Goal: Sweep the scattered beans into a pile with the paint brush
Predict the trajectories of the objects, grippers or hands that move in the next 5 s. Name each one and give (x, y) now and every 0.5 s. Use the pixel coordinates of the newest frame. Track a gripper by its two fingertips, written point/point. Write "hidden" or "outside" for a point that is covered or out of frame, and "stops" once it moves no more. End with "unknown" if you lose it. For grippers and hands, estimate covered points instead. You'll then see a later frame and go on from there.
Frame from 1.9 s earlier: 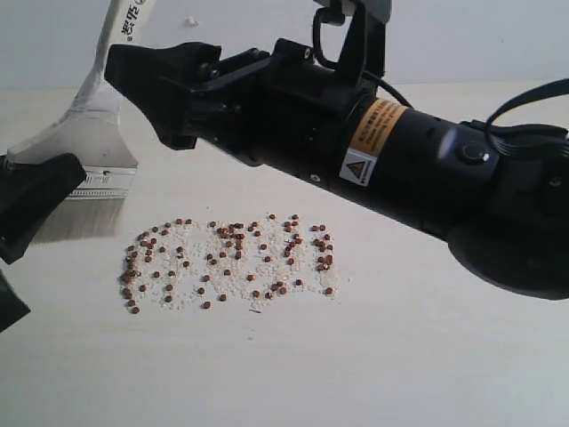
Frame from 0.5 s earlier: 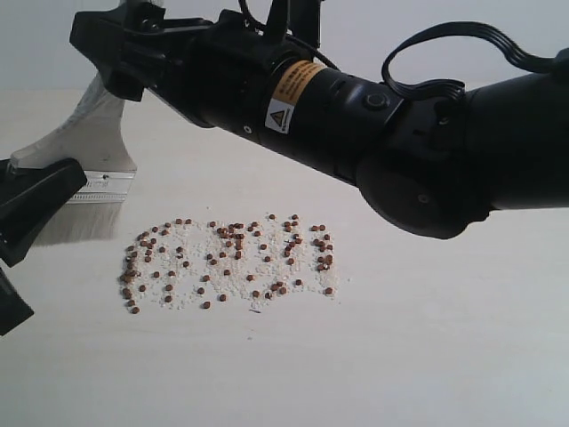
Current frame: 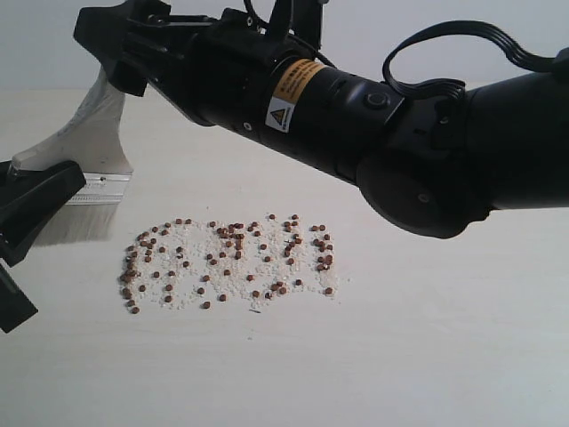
white paint brush: (89, 134) (89, 134) (91, 136) (97, 134) (213, 110) (333, 122) (375, 158) (391, 194) (407, 231) (412, 221) (425, 182)
robot's left gripper: (73, 158)/(85, 169) (73, 157)/(84, 168) (73, 159)/(84, 170) (72, 157)/(86, 171) (62, 158)/(93, 199) outside outside outside outside stops
robot's right gripper: (78, 23)/(154, 54) (85, 23)/(150, 54) (99, 31)/(132, 47) (99, 29)/(133, 44) outside (322, 22)/(355, 10) (340, 43)/(372, 26) (404, 69)/(436, 41) (353, 199)/(367, 157) (343, 181)/(360, 142) (375, 145)/(391, 117)

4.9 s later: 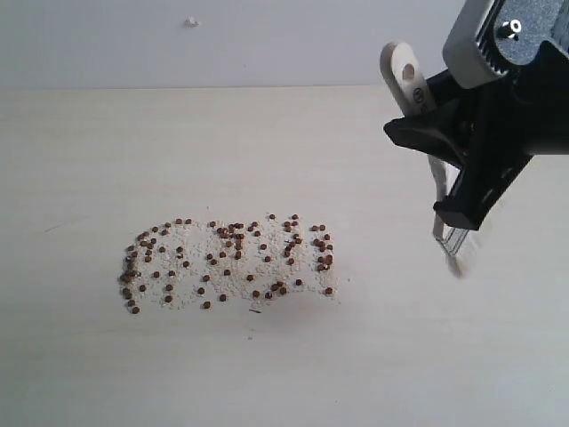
white paint brush: (438, 166) (391, 226) (360, 223) (330, 220) (290, 225) (288, 205) (289, 183) (314, 175) (314, 177) (292, 184) (275, 172)
brown beans with white grains: (228, 262) (228, 262) (228, 262) (228, 262) (214, 262) (211, 262) (209, 262) stops
robot's right gripper: (387, 130)/(405, 98) (346, 204)/(349, 177) (326, 217)/(327, 195) (287, 197)/(289, 176) (240, 206)/(242, 184) (202, 189)/(205, 168) (208, 164)/(210, 141) (294, 135)/(297, 116) (280, 161)/(280, 145) (255, 164)/(255, 147) (212, 160)/(213, 141)

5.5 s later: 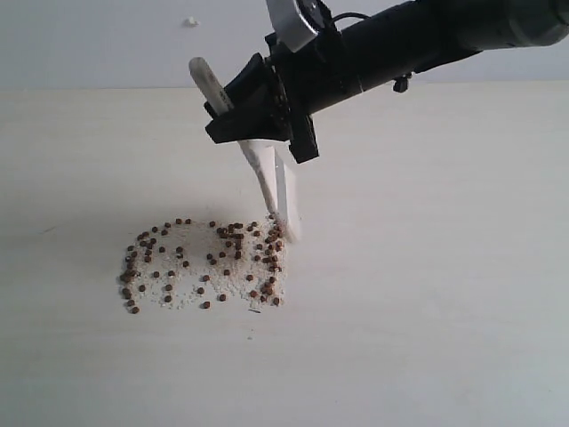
white paint brush: (258, 156) (291, 165) (277, 182) (253, 180) (222, 169) (178, 154) (130, 168) (90, 181) (64, 194) (66, 209) (77, 223)
robot's right gripper: (211, 135)/(210, 114) (255, 138)/(255, 120) (236, 166)/(234, 149) (197, 163)/(197, 145) (191, 112)/(192, 92) (147, 86)/(153, 67) (62, 134)/(72, 111) (19, 133)/(29, 110) outside (4, 184)/(11, 161) (12, 187)/(21, 166)

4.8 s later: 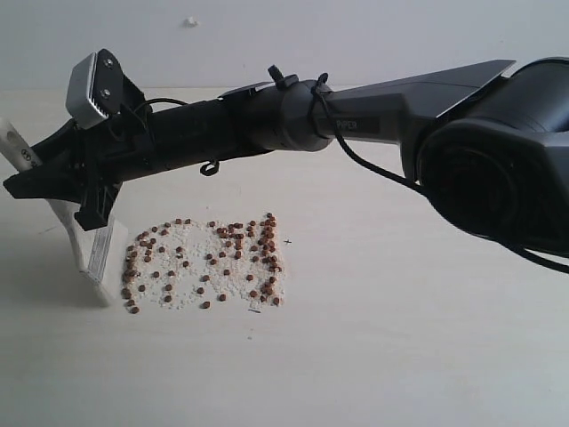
white paint brush: (71, 220) (84, 227) (96, 228) (96, 200) (95, 172) (97, 160) (98, 176) (106, 184) (130, 185) (142, 185) (120, 169)
brown beans with white grains: (204, 263) (210, 263) (218, 263) (221, 263) (225, 263) (227, 262) (227, 262) (227, 262) (229, 262) stops
robot's right gripper: (8, 188)/(16, 165) (22, 198)/(31, 177) (35, 206)/(46, 187) (42, 203)/(52, 183) (6, 166)/(15, 142) (29, 129)/(37, 107) (30, 134)/(38, 113) (41, 146)/(51, 130) (69, 149)/(81, 137) (84, 158)/(95, 144) (59, 137)/(68, 122)

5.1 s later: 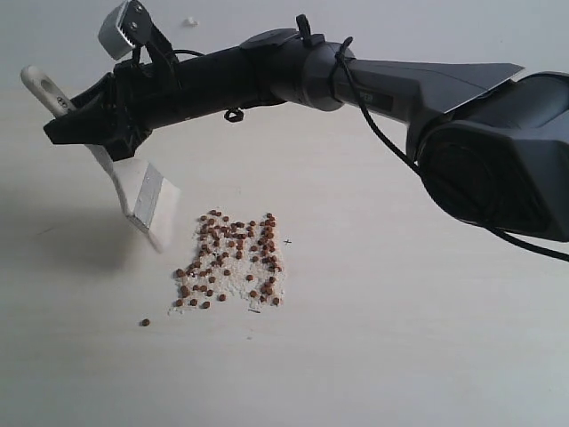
white paint brush: (114, 165) (117, 164) (120, 163) (142, 179) (163, 195) (151, 183) (113, 233) (93, 263) (86, 279) (78, 295) (81, 304)
robot's right gripper: (50, 133)/(59, 117) (50, 158)/(55, 142) (41, 140)/(46, 123) (57, 129)/(63, 113) (92, 159)/(95, 141) (73, 164)/(73, 139) (31, 177)/(37, 152) (5, 264)/(10, 237) outside outside outside/(1, 263)

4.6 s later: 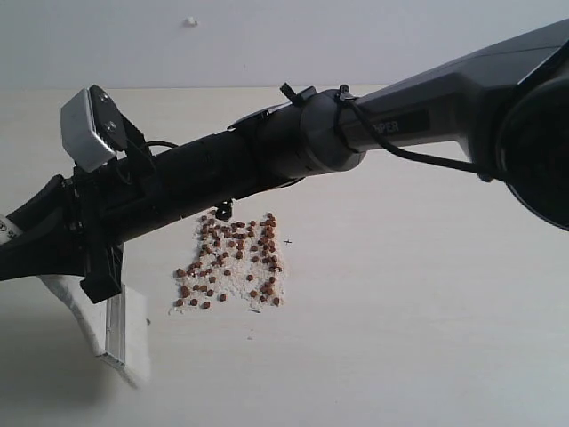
white paint brush: (76, 298) (82, 305) (121, 274) (139, 238) (126, 208) (126, 210) (126, 212) (143, 216) (122, 198) (111, 228) (139, 242)
brown beans with white grains: (232, 262) (232, 262) (235, 262) (238, 261) (238, 261) (238, 261) (238, 261) (243, 261) stops
robot's right gripper: outside outside/(1, 261) (56, 242)/(64, 222) (69, 223)/(75, 204) (48, 164)/(56, 142) (44, 166)/(50, 145) (59, 185)/(65, 165) (77, 201)/(83, 181) (55, 166)/(62, 145) (39, 211)/(45, 189) (66, 239)/(70, 217)

